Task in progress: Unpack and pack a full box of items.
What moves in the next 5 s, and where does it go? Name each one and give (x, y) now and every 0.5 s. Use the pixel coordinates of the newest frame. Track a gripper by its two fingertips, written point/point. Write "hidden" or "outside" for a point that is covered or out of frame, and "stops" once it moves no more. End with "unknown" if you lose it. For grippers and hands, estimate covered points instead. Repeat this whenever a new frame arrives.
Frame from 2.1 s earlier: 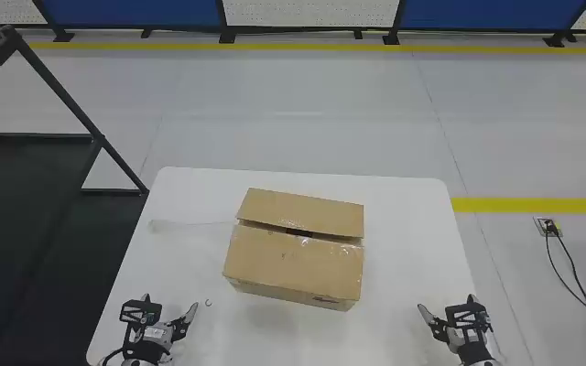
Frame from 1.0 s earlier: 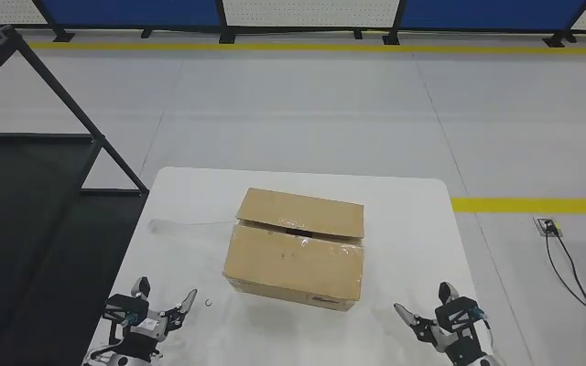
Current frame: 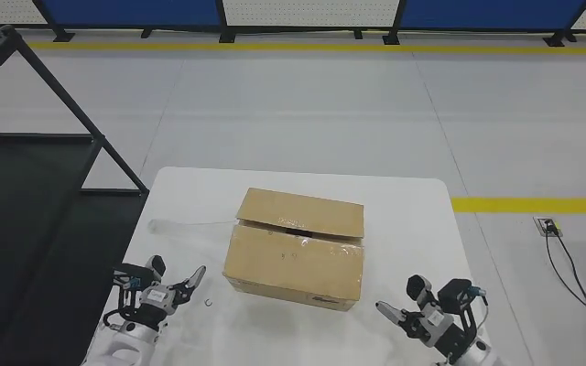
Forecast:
cardboard box: (296, 250) (299, 250) (302, 251) (303, 251) (303, 251) (303, 251) (303, 252) (302, 264) stops
robot's left gripper: (155, 257)/(207, 268) (177, 243)/(228, 255) (192, 248)/(243, 264) (174, 249)/(226, 260) (168, 246)/(218, 252) (163, 250)/(210, 256) (173, 245)/(220, 256) (201, 257)/(242, 290) (210, 267)/(249, 304) stops
robot's right gripper: (375, 307)/(412, 278) (371, 304)/(398, 276) (375, 307)/(397, 278) (375, 306)/(396, 278) (378, 280)/(389, 260) (369, 256)/(369, 244) (392, 296)/(371, 263) (377, 355)/(366, 302) (389, 339)/(372, 301) (380, 304)/(361, 288) (358, 235)/(347, 250)

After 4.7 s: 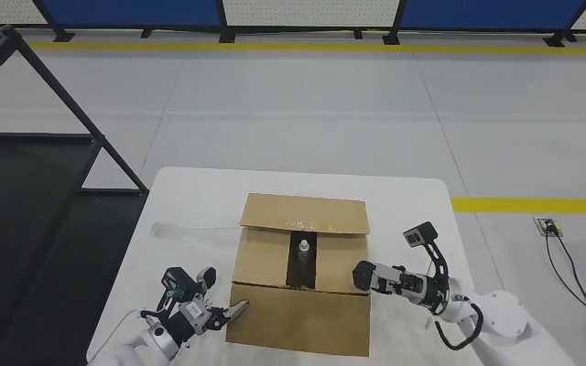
robot's left gripper: (210, 267)/(248, 304) (210, 267)/(248, 304) (209, 267)/(248, 304) (210, 267)/(248, 304) (210, 267)/(248, 304) (209, 267)/(248, 304) (210, 267)/(248, 304) (211, 268)/(251, 302) (212, 267)/(252, 301) (166, 251)/(208, 272) (179, 248)/(224, 263)
robot's right gripper: (375, 269)/(354, 273) (351, 225)/(341, 240) (339, 195)/(337, 208) (330, 178)/(339, 190) (334, 160)/(341, 184) (326, 144)/(340, 174) (319, 150)/(338, 179) (321, 154)/(341, 183) (330, 146)/(346, 177) (307, 170)/(319, 190) (296, 194)/(313, 209)

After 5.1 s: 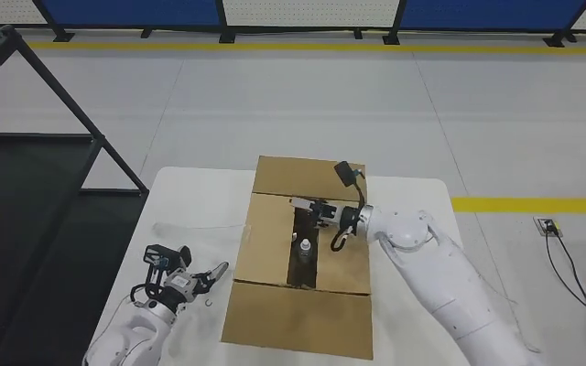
robot's left gripper: (183, 248)/(228, 264) (190, 250)/(234, 267) (170, 251)/(216, 263) (123, 254)/(173, 258) (98, 258)/(146, 262) (135, 251)/(181, 260) (146, 253)/(192, 259) (147, 257)/(193, 262) (148, 258)/(194, 264) (134, 252)/(182, 257) (113, 225)/(167, 244)
robot's right gripper: (291, 199)/(311, 214) (274, 209)/(297, 224) (269, 193)/(286, 211) (226, 191)/(246, 209) (192, 196)/(224, 210) (190, 199)/(223, 212) (215, 191)/(229, 198) (245, 194)/(253, 197) (257, 203)/(265, 203) (267, 207)/(276, 203) (292, 214)/(298, 205)

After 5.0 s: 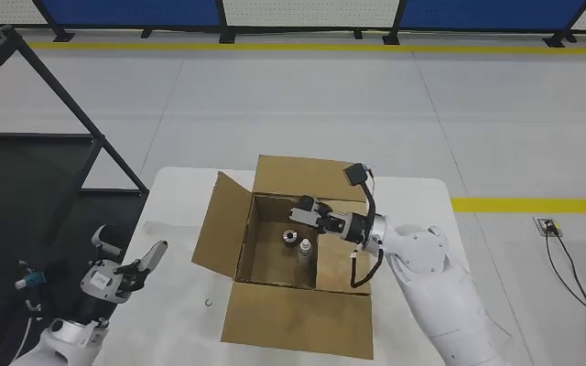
cardboard box: (297, 253) (298, 253) (298, 253) (298, 253) (297, 253) (297, 253) (304, 253) (306, 253) (309, 253) stops
robot's left gripper: (113, 225)/(167, 244) (210, 210)/(252, 243) (272, 215)/(314, 239) (282, 220)/(316, 228) (300, 228)/(328, 225) (316, 238)/(346, 232) (327, 235)/(357, 233) (346, 225)/(383, 232) (370, 221)/(414, 228) (389, 227)/(435, 238) (381, 211)/(425, 220)
robot's right gripper: (292, 214)/(298, 205) (367, 238)/(358, 214) (400, 247)/(387, 227) (408, 249)/(390, 228) (421, 256)/(399, 233) (421, 259)/(399, 236) (423, 265)/(400, 239) (444, 277)/(411, 244) (469, 301)/(423, 261) (458, 322)/(413, 275) (436, 301)/(418, 271)

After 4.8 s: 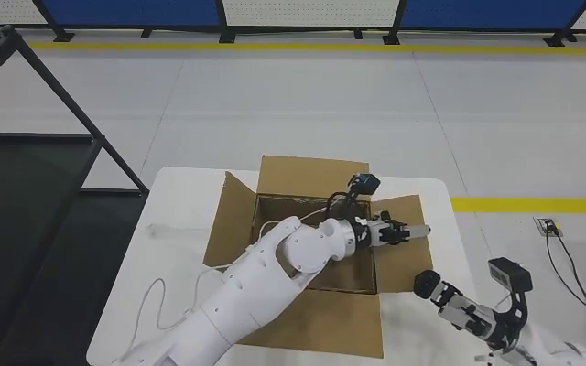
small white plastic bottle: hidden hidden (311, 252) (311, 252) (311, 252) (311, 252) (311, 252) (311, 252) (311, 252) (308, 250) (318, 240)
robot's left gripper: (387, 220)/(432, 229) (349, 193)/(390, 205) (262, 195)/(292, 214) (177, 209)/(189, 224) (147, 219)/(149, 233) (118, 247)/(110, 263) (127, 245)/(122, 259) (114, 244)/(99, 253) (114, 245)/(97, 253) (114, 244)/(98, 252) (123, 245)/(109, 253)
robot's right gripper: (443, 314)/(416, 276) (421, 282)/(412, 264) (402, 254)/(402, 248) (388, 258)/(393, 256) (385, 240)/(387, 233) (328, 250)/(344, 229) (312, 257)/(340, 231) (294, 263)/(331, 226) (291, 256)/(322, 227) (305, 244)/(312, 238) (312, 227)/(321, 220)

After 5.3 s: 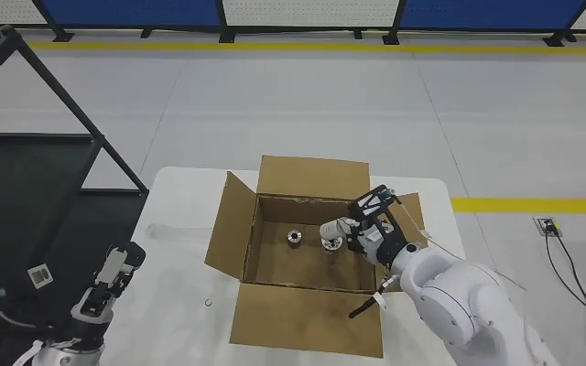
cardboard box: (312, 253) (312, 253) (312, 253) (312, 253) (312, 253) (312, 253) (306, 252) (299, 251) stops
small white plastic bottle: (337, 228) (335, 229) (389, 226) (442, 223) (450, 231) (433, 236) (420, 234) (418, 233) (429, 237) (431, 242) (427, 243)
small metal cylinder: (295, 239) (295, 239) (295, 239) (295, 239) (295, 239) (295, 239) (290, 238) (284, 238) stops
large round metal part with holes: (331, 242) (331, 242) (331, 242) (331, 242) (331, 242) (331, 242) (327, 241) (320, 241) stops
robot's right gripper: (338, 219)/(348, 213) (337, 221)/(347, 215) (398, 192)/(410, 189) (481, 197)/(496, 197) (453, 221)/(465, 220) (434, 225)/(445, 223) (420, 222)/(431, 219) (411, 220)/(422, 217) (436, 226)/(447, 224) (433, 229)/(443, 228) (422, 231)/(448, 228)

